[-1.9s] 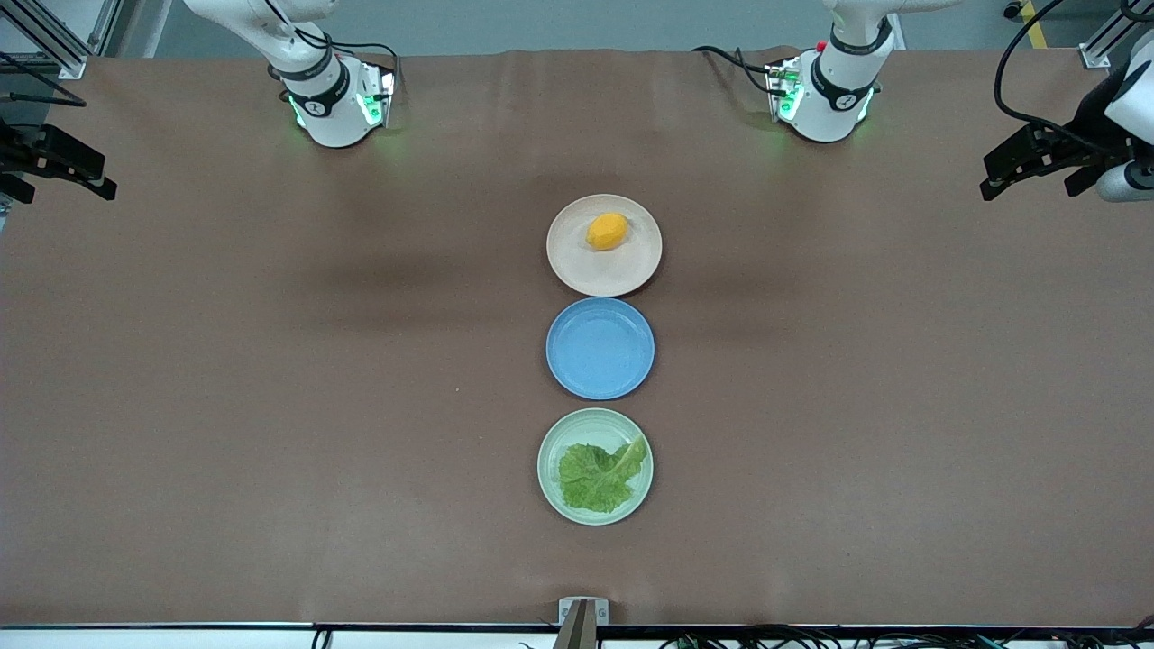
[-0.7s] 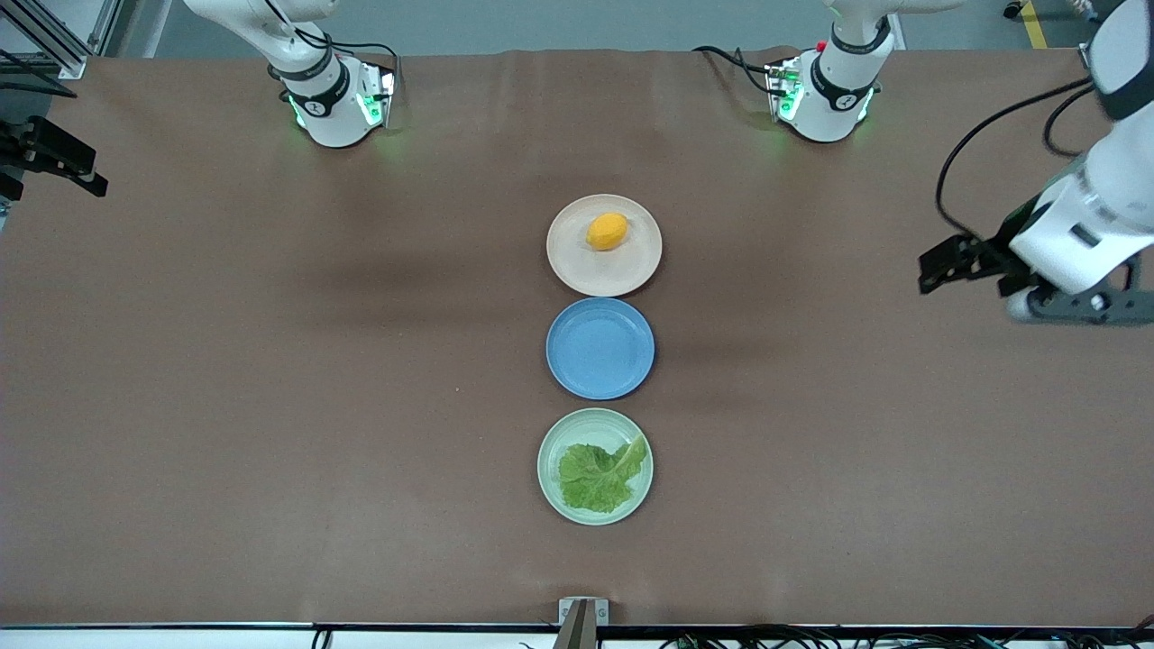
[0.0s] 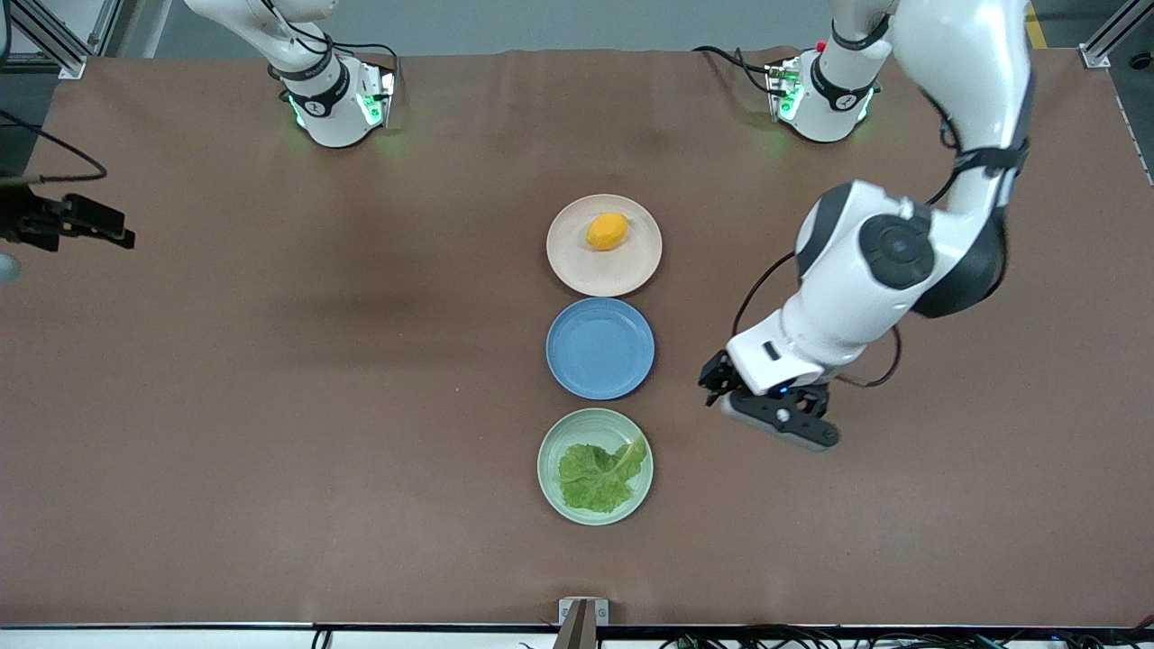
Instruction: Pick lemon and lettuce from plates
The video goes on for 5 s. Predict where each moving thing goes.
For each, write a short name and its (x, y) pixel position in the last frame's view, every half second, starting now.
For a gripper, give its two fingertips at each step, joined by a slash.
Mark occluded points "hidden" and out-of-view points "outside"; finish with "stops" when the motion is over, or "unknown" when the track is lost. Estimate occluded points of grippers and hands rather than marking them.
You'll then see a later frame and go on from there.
yellow lemon: (608, 231) (608, 231) (608, 231) (608, 231) (608, 231) (608, 231) (608, 232) (608, 235) (596, 245) (514, 299) (412, 349)
green lettuce leaf: (600, 474) (600, 474) (600, 474) (600, 474) (600, 474) (596, 475) (593, 475) (590, 473) (640, 460) (770, 452) (841, 433)
robot's left gripper: (711, 402)/(771, 426) (665, 445)/(711, 474) (615, 451)/(651, 476) (605, 450)/(632, 469) (605, 450)/(628, 467) (608, 456)/(620, 464) (609, 460)/(611, 461) (609, 462)/(610, 464) (642, 439)/(643, 440) (820, 425)/(823, 426) (871, 404)/(873, 405)
robot's right gripper: (60, 243)/(130, 240) (158, 270)/(217, 277) (337, 224)/(390, 251) (489, 187)/(531, 219) (558, 197)/(594, 228) (582, 208)/(614, 237) (589, 213)/(618, 241) (590, 225)/(617, 252) (593, 236)/(612, 256) (509, 294)/(536, 311) (361, 370)/(392, 378)

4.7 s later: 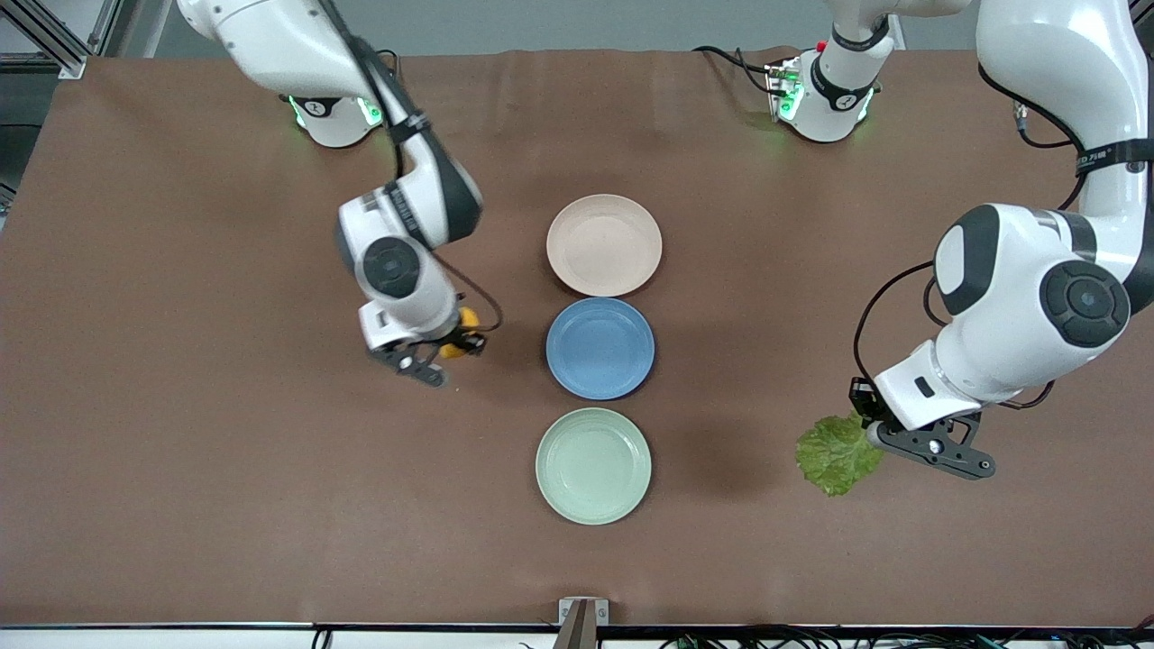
yellow lemon: (462, 334) (374, 361) (318, 377) (321, 374) stops
green lettuce leaf: (840, 452) (841, 419) (841, 395) (839, 392) stops
robot's left gripper: (866, 424)/(869, 425) (869, 390)/(871, 391) (859, 376)/(862, 376) (841, 370)/(854, 372) (844, 383)/(894, 388) (888, 354)/(949, 354) (946, 337)/(1017, 336) (976, 314)/(1055, 312) (996, 252)/(1076, 249) (985, 213)/(1059, 209) (983, 212)/(1056, 207)
robot's right gripper: (440, 336)/(469, 349) (320, 386)/(351, 391) (294, 386)/(325, 386) (299, 380)/(329, 378) (309, 379)/(339, 376) (293, 377)/(339, 374) (217, 376)/(270, 374) (136, 353)/(197, 352) (87, 346)/(154, 347) (75, 318)/(144, 319) (66, 271)/(135, 272)

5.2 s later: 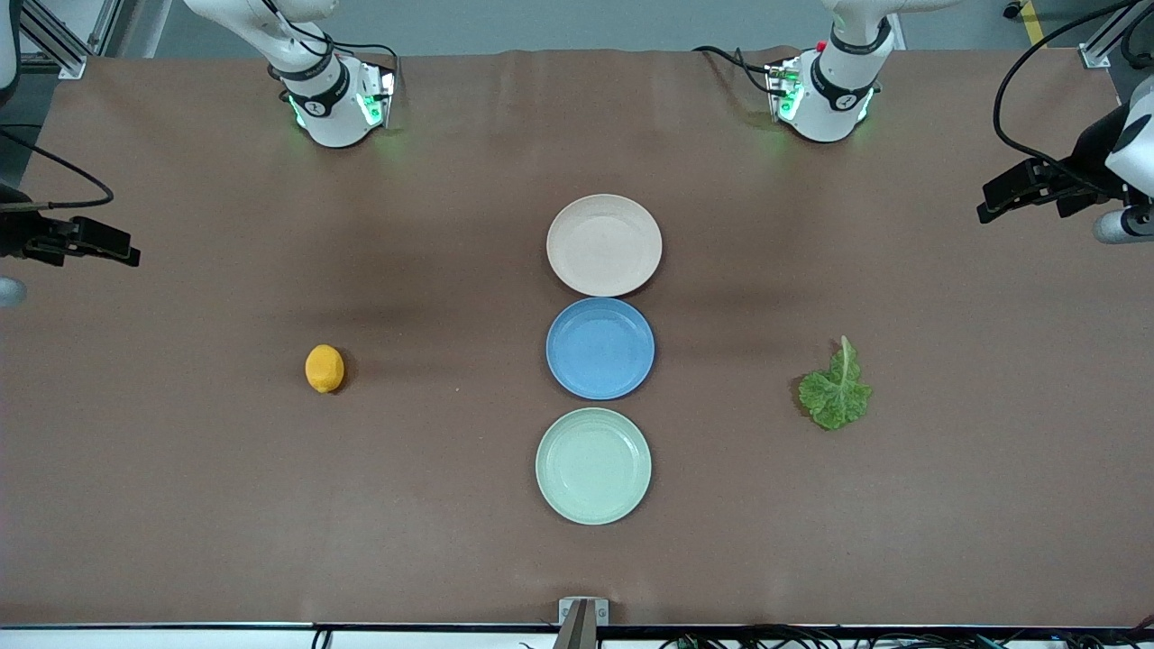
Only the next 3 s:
robot's right gripper: (65, 259)/(134, 259) (58, 235)/(131, 233) (43, 216)/(117, 215) (40, 214)/(114, 213) (32, 205)/(108, 204) stops

